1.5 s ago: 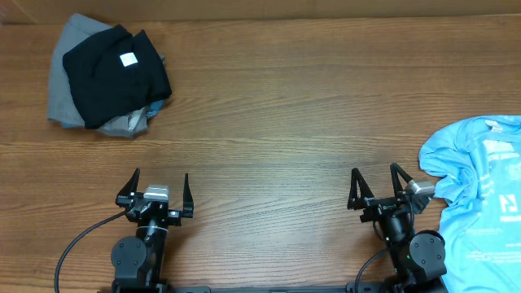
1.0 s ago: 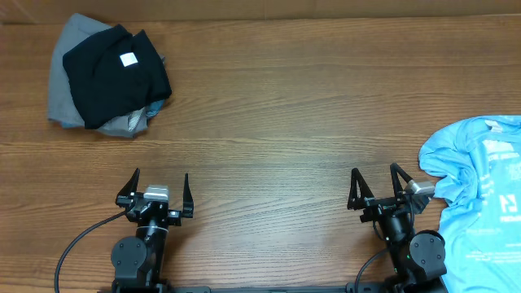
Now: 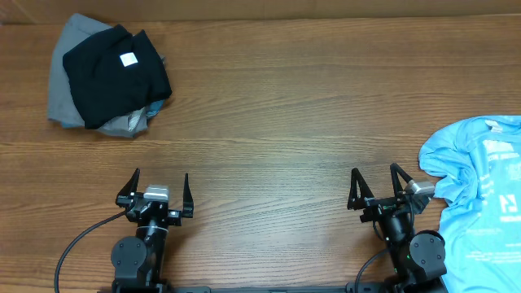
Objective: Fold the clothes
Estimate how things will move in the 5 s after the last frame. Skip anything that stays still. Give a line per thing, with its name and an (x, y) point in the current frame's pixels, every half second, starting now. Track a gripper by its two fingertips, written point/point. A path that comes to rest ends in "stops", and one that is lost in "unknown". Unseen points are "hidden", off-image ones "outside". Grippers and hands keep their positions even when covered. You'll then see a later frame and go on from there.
light blue T-shirt: (484, 202) (484, 202) (484, 202) (484, 202) (484, 202) (484, 202) (484, 202) (484, 202) (484, 202) (484, 202) (471, 198)
robot's left gripper: (139, 171)/(184, 174) (138, 171)/(183, 174) (140, 166)/(186, 172) (124, 144)/(177, 151) (123, 101)/(175, 104) (139, 104)/(187, 107) (142, 104)/(190, 107) (142, 105)/(190, 109) (144, 102)/(191, 106) stops
robot's right gripper: (355, 171)/(391, 166) (355, 170)/(392, 166) (345, 176)/(381, 166) (353, 152)/(395, 146) (344, 94)/(388, 101) (446, 113)/(471, 143) (440, 126)/(451, 142) (436, 127)/(440, 132) (453, 70)/(459, 75) (426, 124)/(442, 143) (426, 126)/(426, 126)

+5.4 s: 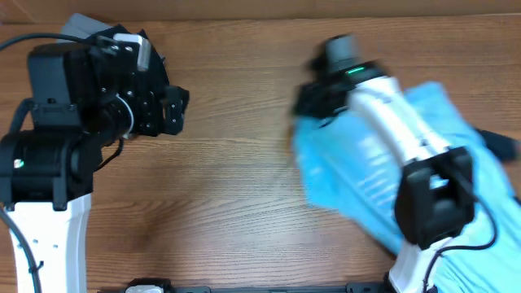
light blue T-shirt: (419, 183) (381, 194) (381, 194) (381, 194) (381, 194) (379, 193) (368, 191) (358, 184) (350, 162) (341, 139) (340, 129)
crumpled black garment: (491, 169) (448, 163) (448, 163) (448, 163) (448, 163) (443, 162) (421, 158) (410, 148) (444, 113) (477, 78) (494, 68)
robot's left gripper: (134, 90)/(184, 95) (107, 80)/(165, 83) (220, 93)/(259, 105) (270, 108)/(301, 122) (287, 113)/(310, 125) (310, 123)/(313, 125) (273, 107)/(273, 107) (260, 90)/(260, 90) (249, 100)/(249, 100) (209, 101)/(209, 101) (205, 102)/(206, 102)
robot's right gripper: (297, 112)/(299, 112) (263, 131)/(289, 129) (421, 87)/(438, 104) (446, 113)/(460, 133) (447, 116)/(461, 136) (450, 119)/(466, 140) (446, 120)/(463, 142) (393, 114)/(413, 131) (387, 113)/(388, 113) outside outside

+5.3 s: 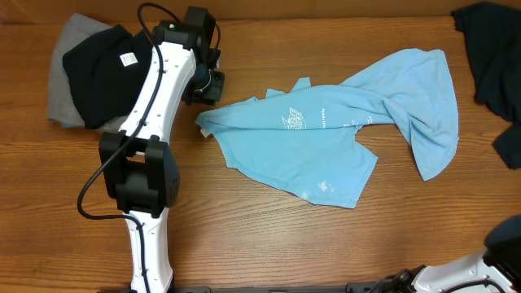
light blue T-shirt: (342, 129) (342, 129) (342, 129) (330, 132) (287, 145) (280, 146) (277, 145) (274, 143) (279, 143) (283, 139) (287, 136)
robot's left gripper: (201, 101)/(212, 103) (215, 102)/(230, 104) (258, 156)/(280, 162) (245, 180)/(245, 180) (168, 158)/(168, 158) (162, 155)/(166, 154) (167, 157)/(173, 156) (210, 188)/(226, 190) (197, 213)/(197, 213) (186, 210)/(186, 210) (208, 203)/(215, 203)
robot's right gripper: outside (433, 106)/(450, 123) (417, 134)/(434, 150) (415, 134)/(433, 151) (386, 146)/(405, 158) (342, 189)/(362, 194) (368, 189)/(368, 189) (403, 127)/(403, 127) (431, 105)/(431, 105) (411, 26)/(446, 49) (401, 99)/(427, 113)

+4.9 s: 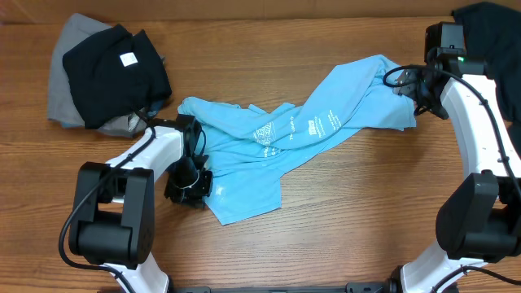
light blue T-shirt: (287, 137) (286, 135) (285, 132) (272, 140) (262, 139) (256, 134) (261, 129) (271, 125) (280, 120) (306, 91) (332, 60)
robot's left gripper: (199, 208)/(203, 207) (228, 192)/(243, 194) (218, 204)/(218, 204) (164, 182)/(165, 182) (164, 181)/(164, 181) (164, 181)/(164, 181) (164, 181)/(164, 181) (164, 180)/(164, 180) (163, 143)/(163, 143) (119, 60)/(120, 60) outside
robot's right gripper: (405, 93)/(434, 107) (382, 116)/(411, 133) (395, 109)/(416, 125) (375, 119)/(395, 132) (376, 72)/(381, 77) (385, 86)/(401, 101) (339, 106)/(352, 114) (341, 109)/(344, 112) (402, 90)/(402, 90) (498, 80)/(498, 80) outside

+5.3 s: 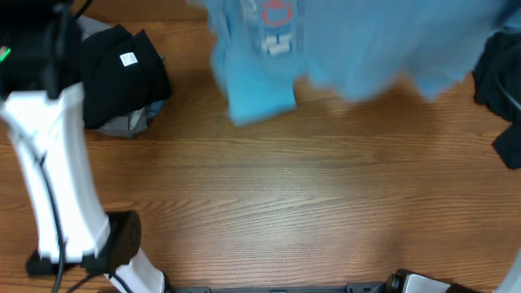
light blue T-shirt: (350, 39) (305, 56) (305, 100) (301, 121) (300, 125) (307, 131) (313, 134) (314, 134) (297, 138) (291, 139) (291, 139)
robot's left gripper: outside (153, 59)/(153, 59) (170, 130)/(170, 130) (165, 201)/(171, 200) (160, 181)/(182, 179) (162, 154)/(186, 151) (175, 131)/(201, 130) (184, 156)/(186, 156) (155, 175)/(155, 175) (151, 181)/(158, 179) (150, 141)/(168, 137)
robot's right gripper: outside (465, 79)/(465, 79) (426, 152)/(426, 152) (410, 192)/(414, 196) (423, 146)/(438, 163) (415, 175)/(415, 175) (455, 176)/(464, 186) (425, 136)/(434, 147) (429, 139)/(440, 153) (425, 137)/(437, 149) (432, 158)/(434, 160)

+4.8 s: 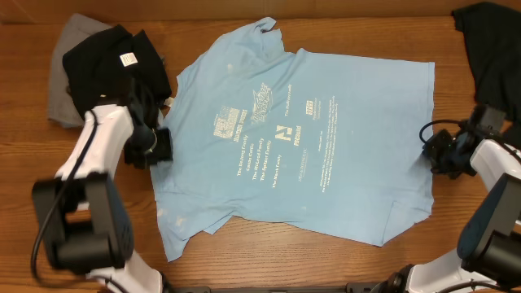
robot's left gripper: (157, 161)/(171, 157) (150, 148)/(173, 143) (155, 153)/(175, 148) (155, 153)/(176, 148) (154, 153)/(177, 148) (154, 153)/(177, 148) (154, 155)/(177, 150) (154, 155)/(177, 150) (154, 155)/(177, 150) (154, 155)/(177, 150) (149, 165)/(181, 157)
robot's right gripper: (424, 154)/(429, 159) (448, 162)/(452, 168) (438, 168)/(444, 180) (391, 203)/(401, 213) (392, 208)/(401, 219) (394, 201)/(403, 211) (395, 198)/(402, 207) (395, 203)/(403, 210) (389, 200)/(398, 208) (392, 209)/(393, 211) (406, 192)/(406, 192)

